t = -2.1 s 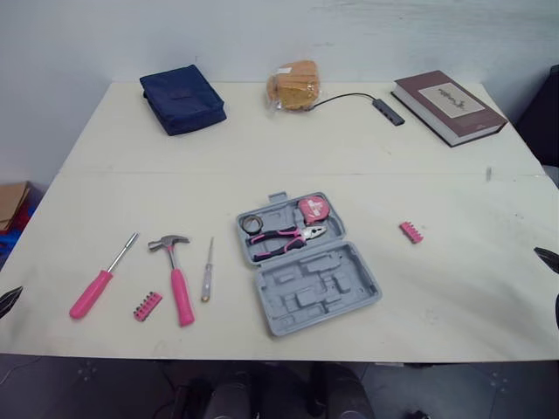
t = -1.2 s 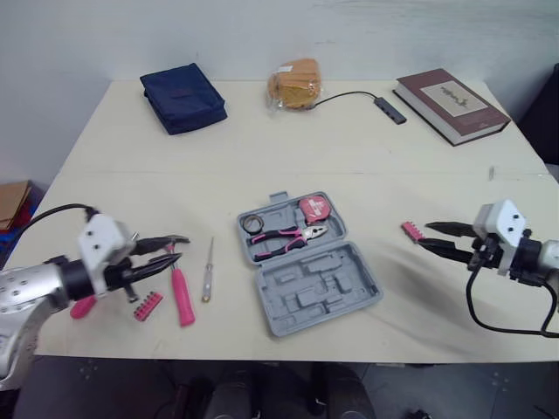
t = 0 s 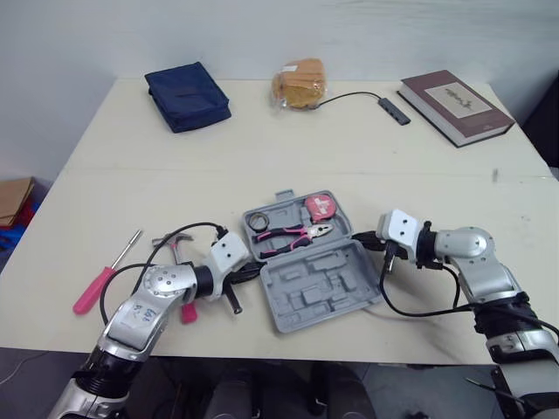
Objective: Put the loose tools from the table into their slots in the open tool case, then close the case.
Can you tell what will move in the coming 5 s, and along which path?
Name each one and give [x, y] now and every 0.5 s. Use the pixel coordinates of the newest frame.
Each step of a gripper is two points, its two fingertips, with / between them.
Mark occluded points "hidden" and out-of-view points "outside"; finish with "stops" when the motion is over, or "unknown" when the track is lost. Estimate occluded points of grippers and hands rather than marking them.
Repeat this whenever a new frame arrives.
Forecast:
clear tester screwdriver: [212, 269] [214, 267] [215, 267] [212, 269] [208, 272] [204, 274] [209, 271] [211, 269] [216, 266] [228, 255] [255, 243]
pink bit holder: [151, 303] [154, 301] [155, 300] [151, 303] [147, 307] [143, 311] [148, 306] [150, 303] stops
left gripper: [265, 264]/[266, 267] [265, 253]/[266, 256] [238, 251]/[239, 254] [100, 228]/[116, 250] [4, 248]/[17, 270] [46, 238]/[88, 254] [177, 250]/[216, 265] [194, 272]/[235, 277] [205, 273]/[234, 274] [224, 258]/[231, 262] [253, 241]/[258, 250]
right gripper: [352, 235]/[351, 238] [356, 254]/[356, 257] [384, 253]/[384, 257] [487, 229]/[466, 259] [544, 236]/[511, 267] [465, 219]/[442, 257] [377, 217]/[370, 266] [365, 217]/[361, 268] [365, 221]/[361, 272] [375, 224]/[369, 274] [401, 226]/[392, 275]

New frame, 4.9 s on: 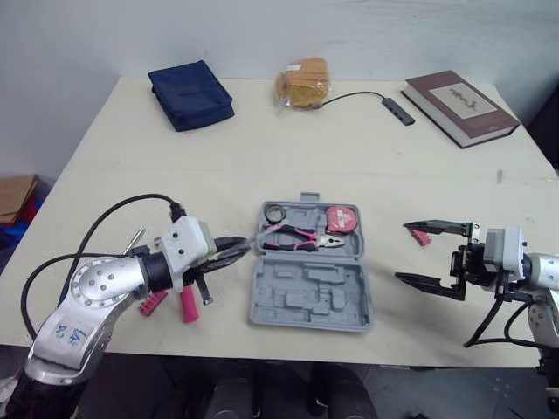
clear tester screwdriver: [247, 240] [284, 253] [302, 262] [297, 264] [298, 265] [299, 266] [299, 266] [299, 266] [299, 267] [296, 267] [290, 268]
pink-handled hammer: [183, 276] [180, 278] [180, 278] [182, 277] [182, 277] [182, 276] [183, 276] [183, 276] [183, 276] [179, 279] [173, 282]
pink bit holder: [153, 301] [150, 304] [150, 304] [152, 302] [152, 302] [152, 302] [153, 301] [153, 301] [153, 301] [150, 305] [144, 310]
pink bit holder: [419, 234] [418, 233] [418, 233] [419, 234] [419, 234] [419, 234] [419, 234] [419, 234] [419, 234] [413, 233] [406, 230]
left gripper: [245, 238]/[251, 247] [285, 253]/[287, 262] [295, 258]/[298, 264] [292, 261]/[293, 268] [293, 252]/[295, 277] [301, 250]/[301, 273] [309, 256]/[308, 261] [305, 260]/[304, 265] [303, 254]/[302, 259] [238, 218]/[240, 240] [40, 263]/[52, 286]
right gripper: [403, 225]/[394, 274] [394, 230]/[383, 280] [386, 224]/[374, 275] [385, 227]/[373, 278] [387, 229]/[375, 279] [388, 230]/[376, 280] [389, 232]/[376, 281] [391, 234]/[378, 282] [396, 239]/[383, 287] [453, 243]/[440, 290] [541, 248]/[525, 284]

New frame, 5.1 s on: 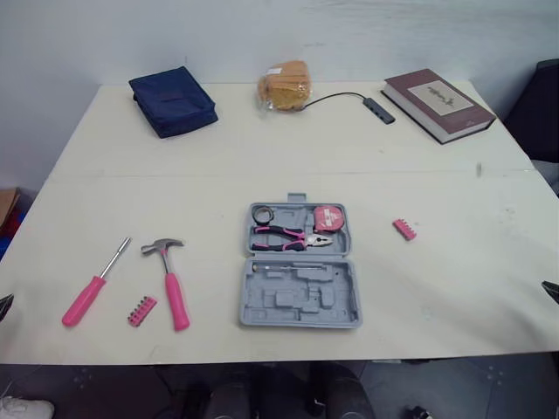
pink-handled hammer: [172, 283] [164, 288] [166, 287] [171, 285] [175, 283] [185, 276] [213, 262] [244, 269] [274, 276] [301, 283] [302, 283]
left gripper: [0, 272]/[14, 295] [0, 272]/[6, 293] [60, 272]/[100, 286] [146, 273]/[186, 283] [164, 286]/[203, 288] [177, 275]/[197, 275] [204, 260]/[219, 262] [235, 266]/[245, 272] [266, 272]/[272, 281] [294, 278]/[296, 290] [301, 276]/[301, 285]
right gripper: [557, 249]/[542, 283] [557, 244]/[535, 278] [465, 223]/[442, 263] [396, 222]/[385, 271] [384, 222]/[377, 274] [378, 215]/[370, 265] [380, 217]/[370, 267] [394, 234]/[383, 285] [407, 252]/[396, 303] [417, 263]/[404, 316] [411, 258]/[398, 309]

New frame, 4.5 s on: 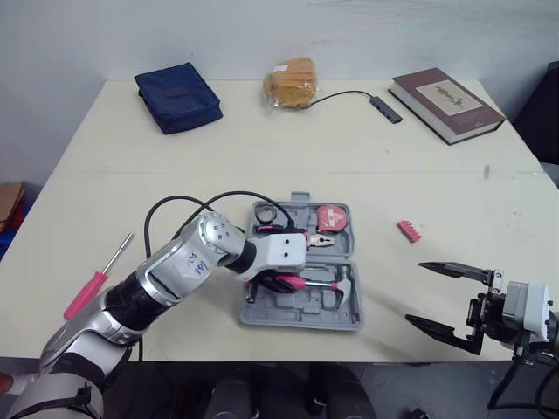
grey tool case: [302, 265] [303, 265] [304, 265] [305, 265] [303, 266] [302, 270] [298, 270] [294, 269] [290, 268] stops
clear tester screwdriver: [291, 268] [292, 268] [293, 267] [293, 267] [292, 269] [290, 272] [287, 272] [284, 272] [279, 272] stops
pink-handled hammer: [300, 283] [302, 283] [303, 283] [303, 283] [301, 283] [299, 287] [296, 287] [293, 287] [289, 287] stops
pink bit holder: [141, 308] [143, 307] [144, 306] [144, 306] [144, 308] [145, 310] [140, 313] [135, 317] [130, 320] [124, 324] [125, 322]
pink bit holder: [409, 230] [409, 231] [410, 231] [409, 231] [407, 232] [403, 238] [400, 235] [397, 232] [393, 229] stops
left gripper: [293, 278]/[295, 290] [300, 277]/[301, 286] [307, 275]/[306, 281] [309, 276]/[307, 281] [309, 279]/[307, 283] [311, 283]/[309, 287] outside outside outside [21, 287]/[64, 297] [77, 316]/[113, 335]
right gripper: [418, 264]/[404, 316] [412, 258]/[398, 310] [406, 252]/[392, 303] [404, 250]/[389, 300] [404, 249]/[389, 298] [405, 253]/[390, 302] outside outside outside [455, 218]/[425, 256] [382, 239]/[369, 292]

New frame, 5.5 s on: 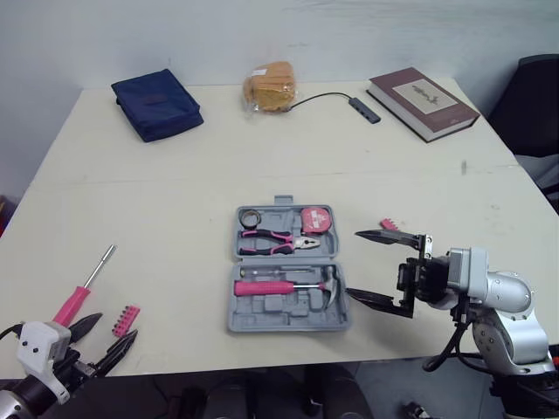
grey tool case: [287, 269] [291, 269] [291, 268] [291, 268] [291, 268] [293, 268] [296, 267] stops
clear tester screwdriver: [276, 272] [279, 271] [279, 271] [279, 271] [279, 271] [282, 270] [285, 269] stops
pink-handled hammer: [286, 287] [289, 286] [289, 286] [289, 286] [289, 286] [292, 285] [294, 285] stops
pink bit holder: [126, 320] [128, 316] [148, 303] [190, 303] [231, 304] [251, 302] [256, 300] stops
pink bit holder: [391, 229] [395, 230] [395, 230] [395, 230] [395, 230] [398, 230] [401, 231] stops
left gripper: [102, 313]/[138, 329] [121, 316]/[132, 324] [141, 302]/[151, 312] [181, 303]/[189, 312] [222, 305]/[226, 312] [242, 304]/[245, 310] [250, 293]/[254, 312] [254, 283]/[258, 312] [254, 292]/[253, 302] [256, 293]/[254, 299] [224, 277]/[231, 290]
right gripper: [355, 233]/[345, 290] [354, 226]/[343, 282] [355, 231]/[345, 285] [360, 243]/[351, 296] [366, 254]/[357, 308] [371, 260]/[363, 314] [376, 267]/[368, 321] [375, 271]/[368, 325] [374, 262]/[366, 315] [370, 256]/[361, 311] [397, 238]/[381, 287]

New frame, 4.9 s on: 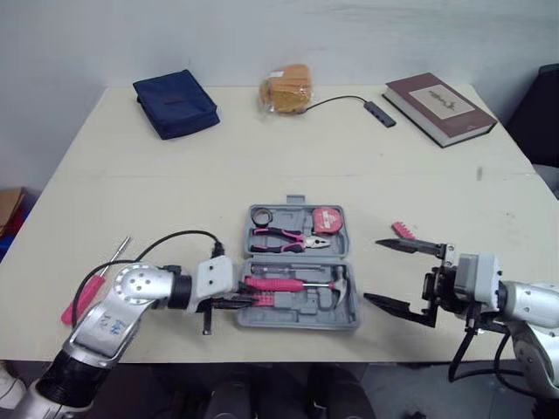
grey tool case: [299, 267] [296, 267] [291, 267] stops
clear tester screwdriver: [287, 269] [285, 269] [279, 271] stops
pink-handled hammer: [297, 285] [294, 285] [289, 285] stops
pink bit holder: [259, 299] [258, 300] [253, 302] stops
pink bit holder: [404, 232] [399, 230] [395, 229] [390, 227] [389, 227] [390, 226] [389, 227] [384, 236] [378, 249] [376, 254] [377, 255]
left gripper: [259, 290]/[259, 300] [85, 226]/[121, 251] outside [130, 208]/[162, 242] [214, 225]/[230, 271] [244, 239]/[255, 290] [252, 246]/[260, 298] [257, 249]/[263, 303] [254, 251]/[259, 305] [250, 252]/[256, 307] [247, 254]/[252, 309]
right gripper: [375, 242]/[363, 294] [486, 223]/[452, 260] [557, 253]/[548, 289] [490, 216]/[455, 240] [423, 223]/[393, 241] [407, 222]/[385, 235] [400, 225]/[388, 233] [399, 230]/[390, 243] [401, 232]/[392, 260] [394, 236]/[388, 268] [382, 240]/[378, 270]

